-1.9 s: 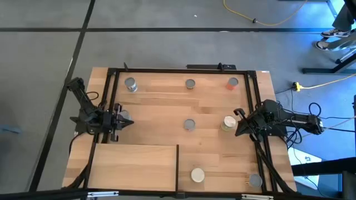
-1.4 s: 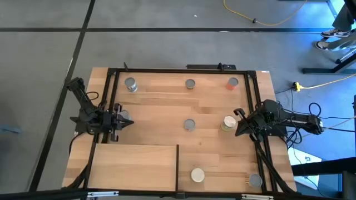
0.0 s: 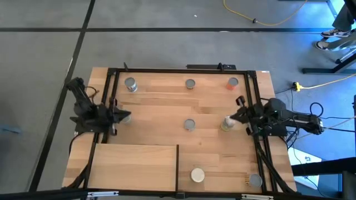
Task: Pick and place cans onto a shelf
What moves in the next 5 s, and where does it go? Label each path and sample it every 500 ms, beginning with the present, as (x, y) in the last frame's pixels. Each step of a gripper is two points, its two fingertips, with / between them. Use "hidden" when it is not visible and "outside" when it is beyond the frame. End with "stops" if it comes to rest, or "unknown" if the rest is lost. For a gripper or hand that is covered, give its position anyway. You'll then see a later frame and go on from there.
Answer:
robot's left gripper: (130, 112)/(130, 112) (121, 92)/(121, 92) (122, 103)/(122, 103) (121, 112)/(121, 112) (123, 116)/(123, 116) (122, 120)/(122, 120) (121, 116)/(123, 116) (130, 120)/(131, 120) (128, 117)/(130, 117) (128, 117)/(129, 118) (128, 120)/(128, 120)
robot's right gripper: (231, 117)/(231, 116) (235, 100)/(235, 100) (223, 95)/(223, 94) (222, 90)/(221, 90) stops

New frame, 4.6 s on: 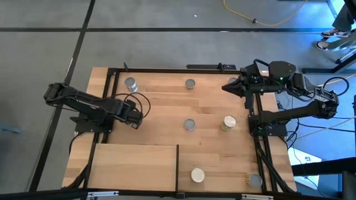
pink-labelled can: hidden hidden hidden (130, 124) (116, 153) (107, 172) (100, 176) (96, 175) stops
robot's left gripper: (128, 118)/(129, 118) (128, 121)/(128, 121) (128, 112)/(128, 112) (130, 124)/(130, 124) (108, 152)/(108, 152) (104, 176)/(104, 176) (95, 177)/(95, 177) (95, 177)/(95, 177) (94, 181)/(94, 182) stops

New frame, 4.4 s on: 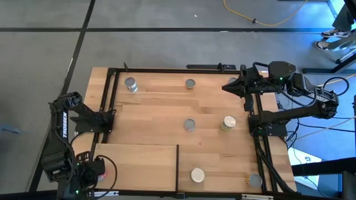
robot's left gripper: (93, 180)/(93, 182) (95, 181)/(95, 182) (108, 161)/(108, 163) (127, 112)/(127, 113) (117, 69)/(118, 70) (112, 62)/(113, 63) (119, 78)/(120, 79) (129, 84)/(130, 85) (133, 86)/(134, 86) stops
robot's right gripper: (221, 89)/(221, 88) (221, 89)/(221, 88) (220, 88)/(220, 87) (217, 86)/(217, 85) (200, 74)/(200, 73) (187, 58)/(187, 57) (190, 58)/(191, 57) (191, 71)/(191, 70) stops

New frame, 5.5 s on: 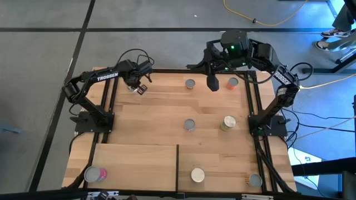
teal and white can: (131, 84) (131, 84) (131, 84) (131, 84) (131, 84) (131, 84) (131, 84) (130, 84) (131, 82) (147, 96) (135, 132)
robot's left gripper: (132, 83)/(133, 85) (132, 83)/(134, 85) (132, 83)/(134, 84) (130, 86)/(131, 88) (131, 85)/(132, 87) (131, 85)/(133, 86) (130, 86)/(131, 87) (129, 85)/(129, 86) (135, 84)/(135, 84) (146, 97)/(146, 97) (127, 137)/(127, 137)

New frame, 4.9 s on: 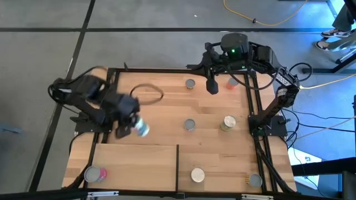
teal and white can: (140, 127) (117, 152) (104, 155) (101, 155) (100, 154) stops
robot's left gripper: (133, 128)/(133, 128) (111, 153)/(111, 153) (101, 157)/(101, 157) (99, 157)/(100, 158) (95, 159)/(95, 161) (107, 155)/(108, 157) (123, 132)/(124, 134) (129, 112)/(130, 114) (131, 108)/(131, 109) stops
robot's right gripper: (189, 74)/(189, 73) (186, 79)/(186, 78) (185, 78)/(185, 77) (185, 78)/(185, 77) (185, 78)/(185, 77) (190, 84)/(190, 83) (208, 99)/(207, 98) (220, 108)/(220, 107) (219, 84)/(220, 84) (224, 72)/(224, 71) (228, 79)/(231, 78)

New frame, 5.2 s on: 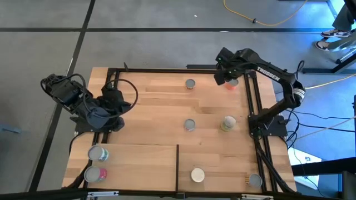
orange-labelled can: (232, 84) (232, 84) (232, 84) (232, 84) (232, 83) (231, 82) hidden hidden hidden (157, 106) (157, 106)
robot's left gripper: (132, 106)/(132, 107) (133, 92)/(134, 93) (133, 87)/(134, 89) (133, 88)/(134, 90) (133, 89)/(134, 90) (133, 90)/(134, 91) (133, 94)/(134, 96) (133, 99)/(134, 100) (133, 100)/(133, 101) (135, 100)/(135, 102) (140, 101)/(140, 103)
robot's right gripper: (227, 79)/(230, 78) (228, 83)/(231, 82) (228, 83)/(231, 82) (229, 85)/(231, 85) (230, 84)/(230, 84) (221, 79)/(221, 79) (200, 81)/(200, 80) (172, 95)/(172, 94) (165, 105)/(165, 104) (162, 111)/(162, 111) (162, 111)/(162, 110)

